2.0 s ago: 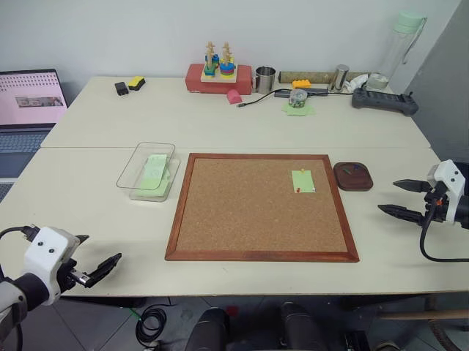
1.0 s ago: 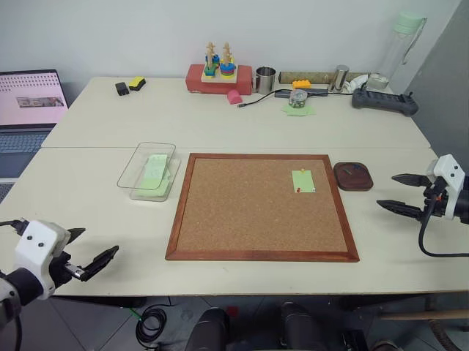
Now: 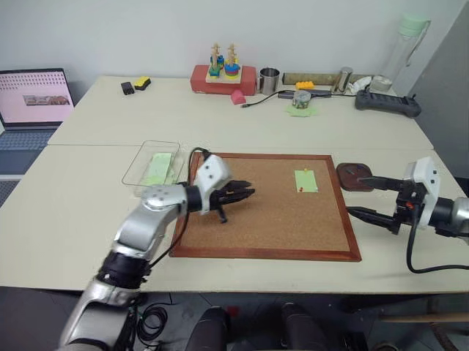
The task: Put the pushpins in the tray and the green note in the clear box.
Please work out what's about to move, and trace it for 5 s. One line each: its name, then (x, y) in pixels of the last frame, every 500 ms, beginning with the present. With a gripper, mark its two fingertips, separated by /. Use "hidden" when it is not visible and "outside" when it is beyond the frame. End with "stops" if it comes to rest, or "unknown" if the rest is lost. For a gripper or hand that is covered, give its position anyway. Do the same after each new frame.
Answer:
yellow pushpin: (305, 170) (303, 170) (303, 170) (303, 170) (300, 169) (308, 169) (327, 169) (347, 170) (338, 173) hidden hidden
left gripper: (252, 184)/(256, 191) (265, 196)/(265, 198) (266, 195)/(266, 197) (265, 195)/(265, 197) (263, 195)/(264, 197) (262, 195)/(263, 197) (263, 195)/(263, 197) (263, 195)/(264, 197) (265, 195)/(265, 197) (263, 196)/(264, 198) (260, 196)/(261, 198)
right gripper: (357, 180)/(344, 208) (330, 159)/(312, 179) (315, 160)/(300, 175) (303, 165)/(295, 173) (301, 167)/(299, 171) (308, 168)/(307, 171) (328, 168)/(326, 171) (347, 169)/(346, 172) (336, 166)/(333, 176) (316, 178)/(304, 192) (311, 182)/(306, 187)

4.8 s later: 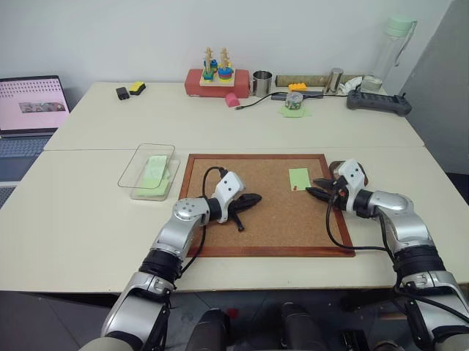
green note: (300, 179) (299, 179) (299, 179) (298, 179) (298, 179) (298, 179) (298, 179) (296, 174) (295, 160) (288, 146) (281, 146)
white pushpin: (309, 186) (309, 186) (328, 176) (347, 171) hidden (359, 179) (359, 179) (359, 179) hidden hidden hidden
red pushpin: (295, 188) (295, 188) (295, 188) (295, 188) (295, 188) hidden (295, 188) (293, 183) (291, 170) (284, 160) (277, 164)
left gripper: (261, 196)/(262, 198) (259, 197)/(260, 199) (260, 197)/(261, 199) (260, 197)/(261, 199) (260, 197)/(261, 199) (261, 197)/(262, 200) (260, 197)/(261, 200) (260, 197)/(261, 199) (253, 185)/(258, 187) (260, 163)/(266, 164) (271, 152)/(275, 153)
right gripper: (313, 181)/(306, 189) (309, 184)/(307, 186) (328, 175)/(327, 177) (348, 170)/(347, 172) (361, 159)/(348, 165) (302, 175)/(292, 188) (295, 182)/(287, 191) (293, 179)/(289, 184) (290, 168)/(288, 170) (283, 158)/(281, 161) (276, 162)/(275, 165)

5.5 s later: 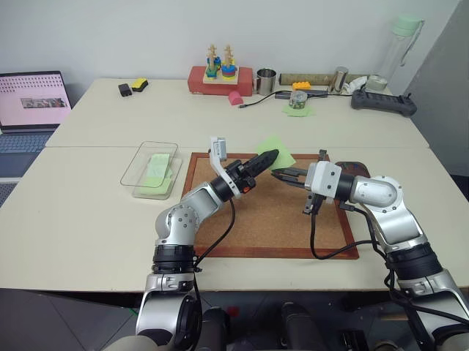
green note: (276, 154) (273, 153) (270, 154) (265, 157) (254, 151) (244, 145) (241, 144) (209, 129) (151, 134) (161, 166) (159, 164)
red pushpin: (273, 172) (292, 164) (318, 154) hidden hidden hidden hidden hidden hidden hidden hidden
left gripper: (276, 150)/(279, 151) (273, 150)/(276, 151) (270, 150)/(272, 151) (264, 153)/(266, 154) (254, 147)/(256, 148) (244, 140)/(246, 142) (241, 138)/(243, 140) (207, 124)/(210, 125) (150, 130)/(154, 131) (126, 145)/(138, 146) (116, 148)/(144, 162)
right gripper: (272, 170)/(271, 174) (292, 162)/(291, 165) (318, 152)/(316, 155) (357, 154)/(355, 156) (357, 159)/(355, 162) (356, 164)/(355, 167) (357, 165)/(349, 170) (348, 142)/(331, 159) (310, 137)/(299, 166) (287, 151)/(282, 184) (309, 155)/(303, 187)

